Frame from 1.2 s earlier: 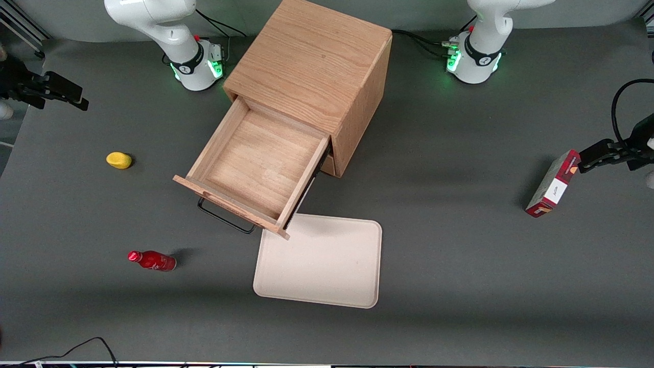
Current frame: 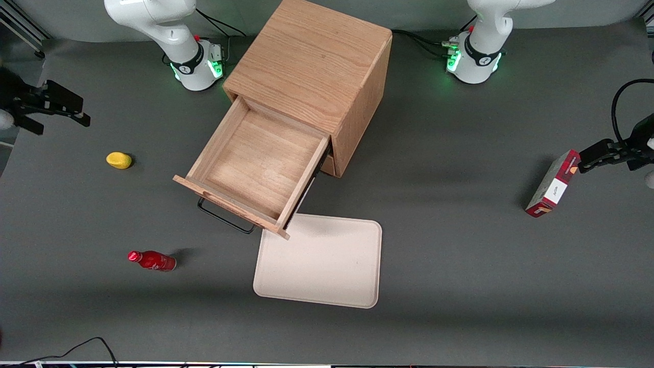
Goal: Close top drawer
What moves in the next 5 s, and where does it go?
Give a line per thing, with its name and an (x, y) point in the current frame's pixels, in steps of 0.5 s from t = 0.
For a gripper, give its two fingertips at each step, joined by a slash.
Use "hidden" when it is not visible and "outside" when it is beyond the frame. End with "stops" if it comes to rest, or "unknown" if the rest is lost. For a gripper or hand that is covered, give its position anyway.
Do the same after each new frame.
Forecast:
wooden top drawer: (260, 167) (260, 167) (260, 167) (260, 167) (260, 167) (260, 167) (260, 167) (262, 162) (269, 152) (278, 138) (287, 125)
gripper: (47, 133)/(89, 124) (104, 177)/(144, 154) (143, 212)/(171, 178) (175, 235)/(194, 203) (191, 240)/(209, 210) (205, 239)/(223, 212) (209, 241)/(227, 215) (212, 237)/(231, 213) (215, 217)/(235, 193) (226, 202)/(246, 179) (237, 185)/(257, 163)

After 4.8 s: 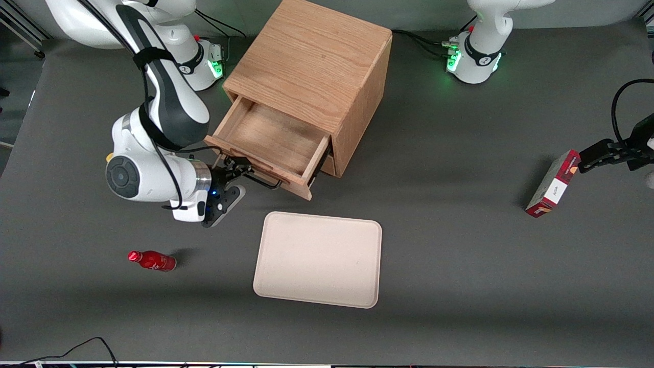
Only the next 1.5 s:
wooden top drawer: (283, 132) (292, 118) (303, 101) (305, 97)
gripper: (232, 193)/(252, 171) (243, 176)/(264, 155) (259, 155)/(280, 135) (263, 150)/(285, 130)

